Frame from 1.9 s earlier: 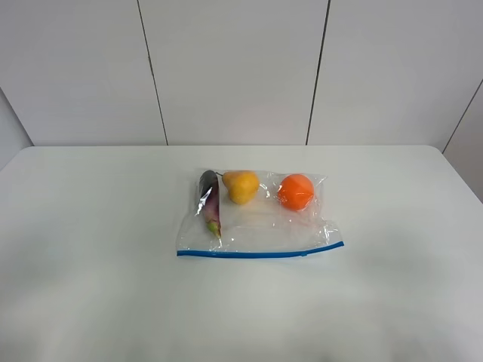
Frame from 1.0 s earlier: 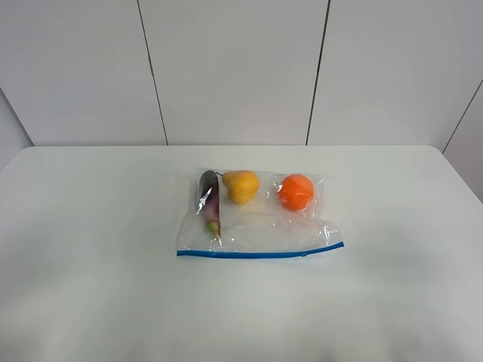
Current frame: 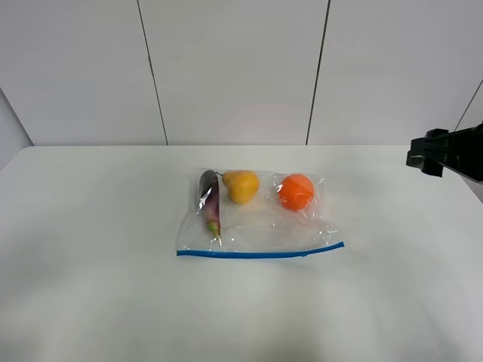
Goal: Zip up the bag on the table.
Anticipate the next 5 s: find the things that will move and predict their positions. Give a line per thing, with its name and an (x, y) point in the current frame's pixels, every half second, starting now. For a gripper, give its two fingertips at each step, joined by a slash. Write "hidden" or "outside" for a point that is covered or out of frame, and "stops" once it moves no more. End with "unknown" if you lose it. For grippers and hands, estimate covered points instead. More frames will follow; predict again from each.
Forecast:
clear zip bag with blue zipper: (258, 215) (258, 215) (258, 215) (258, 215) (258, 215) (257, 214) (255, 213) (254, 206) (250, 198) stops
purple eggplant: (210, 202) (210, 202) (210, 202) (210, 202) (210, 202) (209, 201) (209, 200) (209, 197) (208, 193) stops
orange fruit: (296, 192) (296, 192) (296, 192) (296, 192) (296, 192) (295, 193) (294, 193) (292, 186) (290, 180) stops
right gripper: (408, 163)/(424, 172) (370, 179)/(410, 191) (334, 216)/(368, 231) (319, 222)/(348, 239) (319, 233)/(338, 245) (320, 241)/(330, 248) (321, 243)/(325, 246) (320, 221)/(324, 225) (315, 202)/(320, 205) (315, 199)/(320, 203) (315, 197)/(319, 201)

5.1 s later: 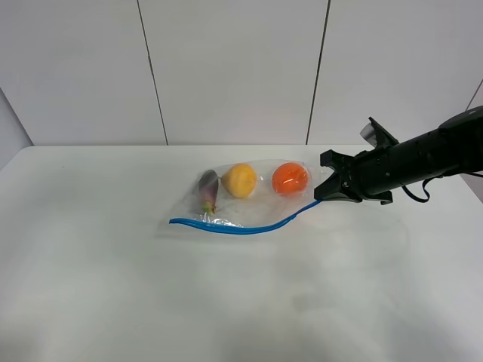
left gripper: outside (3, 133)/(3, 119) (99, 146)/(102, 130) (177, 185)/(181, 169) (266, 230)/(272, 218) (302, 227)/(307, 210) (304, 246)/(306, 227) (303, 244)/(305, 222) (303, 240)/(306, 219) (302, 239)/(304, 234) (297, 240)/(300, 235)
right gripper: (315, 197)/(319, 201) (315, 197)/(319, 201) (315, 197)/(319, 201) (314, 197)/(319, 201) (314, 199)/(319, 203) (315, 200)/(319, 204) (314, 200)/(318, 203) (313, 186)/(318, 189) stops

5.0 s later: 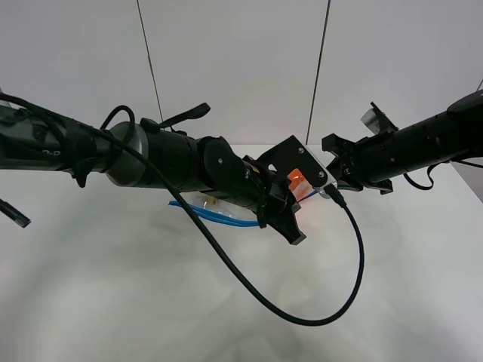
clear zip bag with blue zipper: (249, 191) (249, 187) (249, 183) (249, 180) (250, 179) (251, 179) (252, 183) (252, 185) (253, 187) (253, 190) (254, 191)
purple eggplant: (211, 186) hidden (217, 178) (217, 175) (216, 173) (216, 172) (213, 178) (213, 180) (214, 182) (214, 184) (214, 186)
left gripper: (300, 241)/(303, 236) (264, 230)/(266, 225) (222, 218)/(225, 214) (185, 208)/(189, 203) (164, 198)/(168, 193) (154, 188)/(158, 183) (144, 166)/(152, 148) (101, 159)/(104, 132) (59, 151)/(59, 128) (32, 149)/(34, 137) outside
right gripper: (314, 186)/(318, 189) (313, 184)/(317, 188) (312, 184)/(316, 188) (311, 184)/(315, 188) (313, 185)/(317, 189) (317, 186)/(321, 190) (320, 191)/(325, 195) (322, 193)/(327, 197) (323, 195)/(327, 199) (323, 197)/(328, 201) (324, 199)/(328, 202)

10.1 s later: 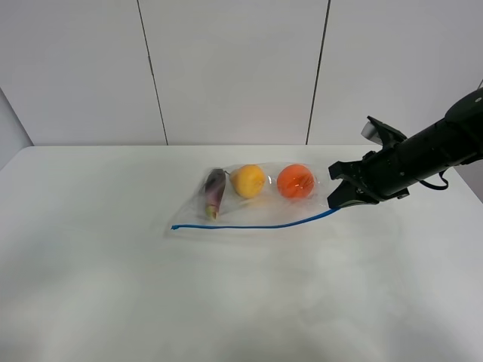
clear zip bag with blue zipper: (256, 197) (257, 198) (263, 213) stops
orange fruit: (295, 182) (296, 183) (299, 191) stops
right gripper: (328, 206)/(333, 209) (326, 205)/(335, 209) (314, 200)/(349, 207) (335, 196)/(373, 195) (386, 197)/(433, 189) (409, 163)/(444, 158) (428, 132)/(438, 130) outside outside outside outside

